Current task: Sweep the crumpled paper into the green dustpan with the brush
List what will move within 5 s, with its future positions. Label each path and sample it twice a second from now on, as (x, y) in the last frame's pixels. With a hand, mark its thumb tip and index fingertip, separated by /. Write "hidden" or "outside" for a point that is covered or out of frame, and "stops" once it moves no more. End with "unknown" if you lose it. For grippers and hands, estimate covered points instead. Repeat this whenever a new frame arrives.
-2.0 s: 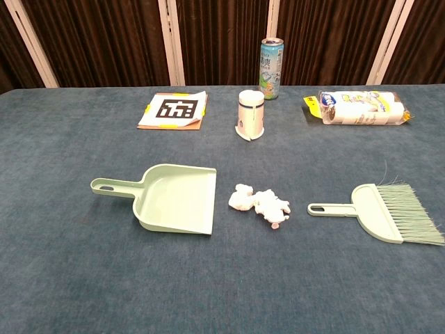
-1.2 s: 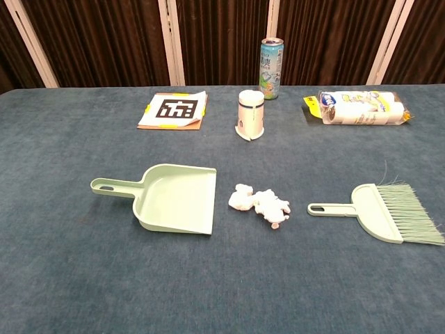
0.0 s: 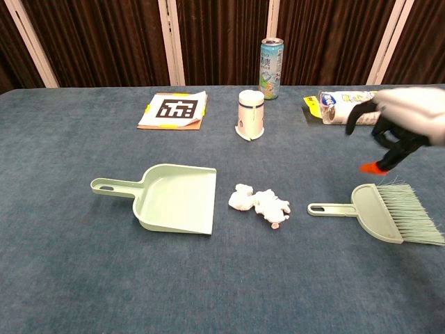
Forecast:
green hand brush: (386, 214) (386, 214) (386, 214) (386, 214) (385, 214) (380, 214) (346, 178) (359, 150) (370, 144) (375, 145) (374, 146)
left robot hand: outside outside outside outside outside outside outside outside (1, 143)/(27, 107) (76, 191)/(95, 164) (106, 195)/(119, 175)
right robot hand: (362, 168)/(348, 133) (331, 198)/(323, 172) (340, 210)/(333, 184) (343, 215)/(337, 196) (341, 219)/(336, 202) (338, 215)/(336, 200) (321, 163)/(321, 147) (338, 129)/(337, 114) (351, 122)/(350, 106) (359, 122)/(357, 111) (360, 122)/(358, 112)

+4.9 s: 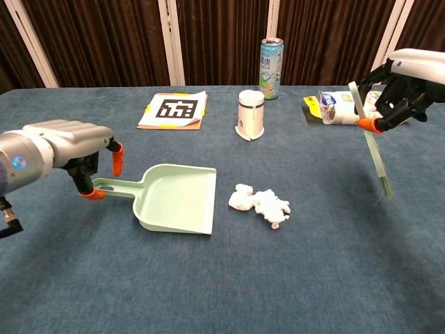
green dustpan: (170, 198) (171, 197) (179, 198) (190, 197) (204, 196) (209, 196) (217, 197) (223, 200) (223, 201) (230, 204) (236, 207)
green hand brush: (373, 145) (378, 146) (374, 152) (371, 173) (358, 188) (310, 181) (267, 170) (235, 152) (281, 158) (287, 171) (264, 162)
small crumpled white paper: (242, 198) (242, 198) (242, 198) (242, 198) (247, 195) (250, 193) (243, 190) (220, 189) (220, 189) (226, 190) (230, 193)
large crumpled white paper: (272, 207) (272, 207) (272, 207) (272, 207) (274, 207) (275, 207) (256, 209) (225, 213) (225, 215) (233, 217) (239, 220)
left robot hand: (103, 195)/(117, 174) (118, 195)/(127, 181) (125, 191)/(133, 177) (137, 188)/(144, 175) (150, 188)/(157, 175) (157, 187)/(163, 174) (164, 191)/(170, 177) (170, 193)/(176, 180) (169, 194)/(175, 180) (176, 196)/(182, 182) (182, 200)/(186, 185)
right robot hand: (359, 122)/(357, 112) (364, 122)/(362, 113) (362, 127)/(359, 116) (359, 146)/(357, 135) (340, 163)/(338, 151) (296, 149)/(297, 142) (260, 134)/(264, 129) (238, 109)/(245, 107) (279, 120)/(283, 115) (284, 135)/(286, 129) (266, 123)/(271, 120)

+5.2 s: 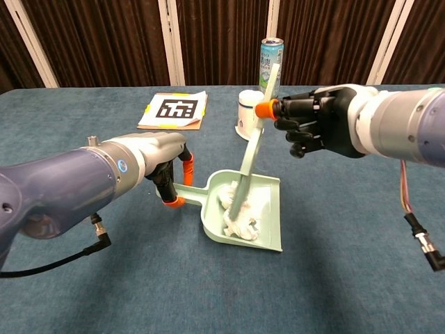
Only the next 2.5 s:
green hand brush: (250, 152) (261, 132) (325, 118) (375, 113) hidden (422, 199)
left robot hand: (183, 201)/(187, 186) (168, 208)/(183, 164) (129, 167)/(147, 107) (59, 134)/(78, 66) (4, 129)/(24, 53) outside
right robot hand: (257, 110)/(264, 109) (264, 90)/(270, 90) (326, 80)/(333, 75) (375, 77)/(383, 68) outside outside

